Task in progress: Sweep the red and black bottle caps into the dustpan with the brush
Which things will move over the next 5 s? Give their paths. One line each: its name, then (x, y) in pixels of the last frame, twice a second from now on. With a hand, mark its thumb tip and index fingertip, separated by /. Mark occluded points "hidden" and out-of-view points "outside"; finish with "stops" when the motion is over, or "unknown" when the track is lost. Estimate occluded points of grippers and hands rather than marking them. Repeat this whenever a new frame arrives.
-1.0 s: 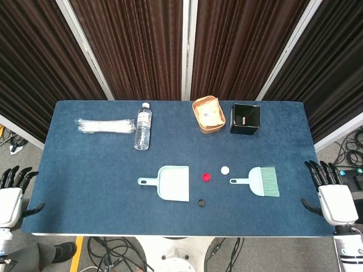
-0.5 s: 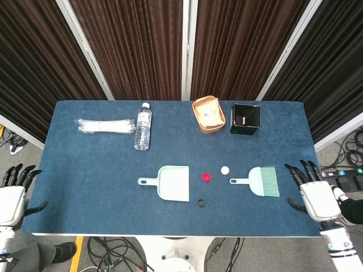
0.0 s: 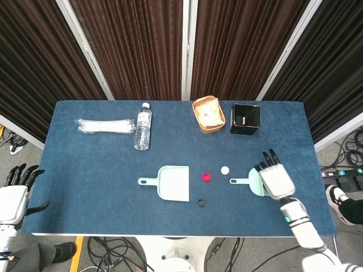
mint green hand brush: (259, 181) (259, 181) (259, 181) (259, 181) (258, 172) (262, 163) (270, 161) (271, 162) (270, 164) (269, 165) (251, 167)
left robot hand: (49, 202)/(44, 171) (52, 202)/(47, 171) (51, 203)/(47, 172) (53, 202)/(48, 171) (69, 191)/(69, 161) (101, 186)/(106, 162) (130, 188)/(138, 169) (145, 188)/(152, 171) (146, 188)/(152, 171) (147, 188)/(153, 173) (140, 185)/(147, 170)
right robot hand: (261, 185)/(255, 166) (244, 182)/(237, 169) (240, 184)/(234, 171) (239, 184)/(233, 172) (243, 178)/(236, 162) (249, 166)/(243, 150) (257, 162)/(252, 146) (258, 163)/(253, 148) (257, 165)/(252, 149) (256, 166)/(252, 151) (239, 168)/(233, 154)

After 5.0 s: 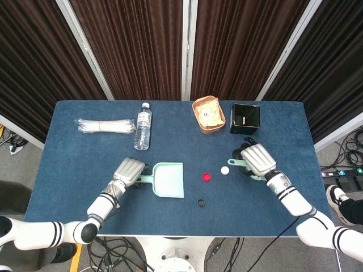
mint green hand brush: (251, 167) (228, 173) (210, 180) (187, 186) (175, 189) (203, 196) (184, 192) (169, 187) (185, 179) (229, 173) (237, 179)
mint green dustpan: (163, 180) (163, 185) (163, 184) (163, 184) (164, 186) (165, 188) (166, 189) (167, 190) (166, 188) (167, 185) (167, 185)
red bottle cap: (206, 177) (206, 177) hidden hidden hidden (183, 197) hidden hidden (167, 192) (167, 188) (167, 188)
black bottle cap: (201, 203) (201, 203) (201, 203) (201, 203) (201, 203) hidden hidden (170, 203) (170, 200) (171, 195) (171, 195)
white bottle cap: (225, 170) hidden hidden hidden hidden (178, 190) hidden hidden hidden hidden hidden
left robot hand: (140, 185)/(147, 170) (140, 187)/(149, 173) (140, 186)/(148, 172) (141, 186)/(149, 172) (142, 188)/(150, 174) (143, 189)/(151, 175) (143, 190)/(152, 176) (144, 191)/(153, 176) (143, 188)/(152, 172) (135, 177)/(141, 155) (105, 167)/(107, 140)
right robot hand: (239, 168)/(233, 154) (217, 175)/(209, 162) (199, 181)/(192, 168) (175, 190)/(169, 181) (165, 193)/(159, 183) (193, 198)/(188, 186) (174, 194)/(170, 184) (158, 190)/(153, 180) (175, 183)/(172, 172) (221, 177)/(212, 161) (236, 185)/(220, 159)

